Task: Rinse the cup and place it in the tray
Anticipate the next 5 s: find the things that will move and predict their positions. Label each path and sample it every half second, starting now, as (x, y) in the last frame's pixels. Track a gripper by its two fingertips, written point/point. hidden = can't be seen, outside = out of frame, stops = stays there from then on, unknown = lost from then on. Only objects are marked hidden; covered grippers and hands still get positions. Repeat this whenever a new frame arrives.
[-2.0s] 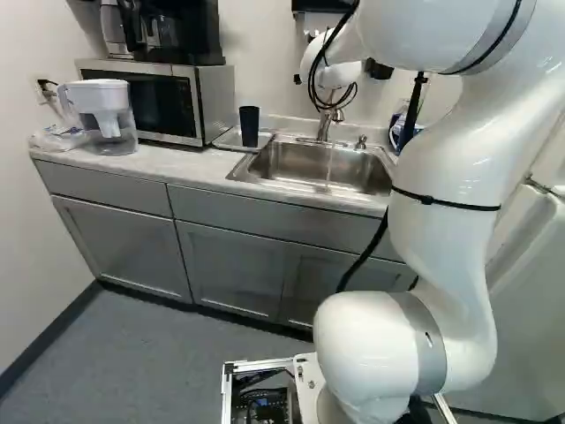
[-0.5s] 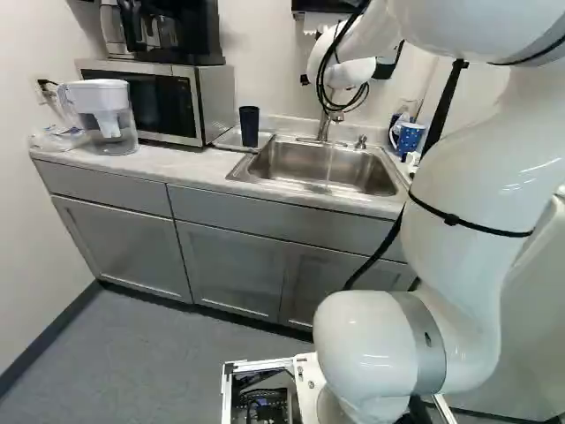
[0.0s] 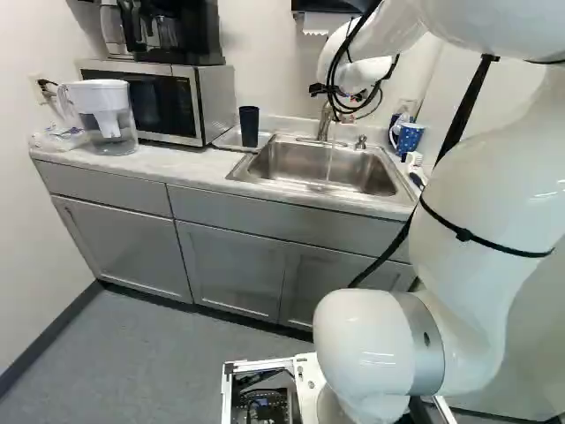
black two-finger gripper: (313, 93)/(351, 97) (312, 112)/(352, 118) (312, 132)/(351, 138) (312, 144)/(351, 149) (312, 141)/(351, 146) (312, 128)/(352, 135) (312, 108)/(352, 114) (313, 92)/(352, 97) (312, 85)/(350, 90) (309, 76)/(345, 81) (304, 75)/(340, 79)

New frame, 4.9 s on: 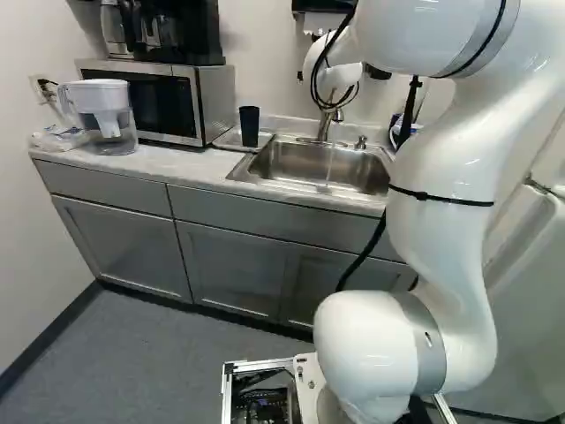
black two-finger gripper: (304, 74)/(340, 79) (303, 76)/(339, 80) (302, 78)/(338, 82) (301, 79)/(337, 84) (299, 86)/(336, 91) (298, 92)/(336, 96) (307, 95)/(345, 100) (314, 100)/(353, 105) (320, 111)/(359, 118) (323, 136)/(364, 143) (323, 140)/(364, 147)

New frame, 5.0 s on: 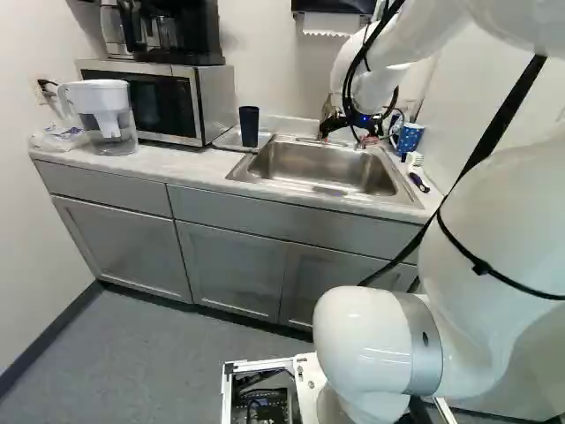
metal faucet lever: (328, 100) (328, 100) (328, 100) (329, 100) (329, 100) (330, 100) (334, 98) (337, 96) (332, 95) (316, 93) (307, 92)
black two-finger gripper: (323, 140)/(364, 147) (322, 140)/(363, 147) (318, 130)/(361, 138) stops

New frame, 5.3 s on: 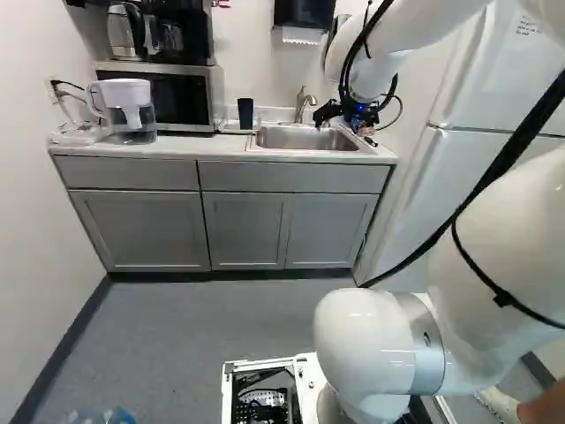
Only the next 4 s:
black two-finger gripper: (317, 128)/(360, 135) (316, 130)/(359, 138) (315, 133)/(358, 141) (310, 139)/(353, 147) (303, 150)/(347, 158) (298, 165)/(341, 172) (292, 180)/(336, 187) (289, 189)/(334, 196) (288, 193)/(333, 201)

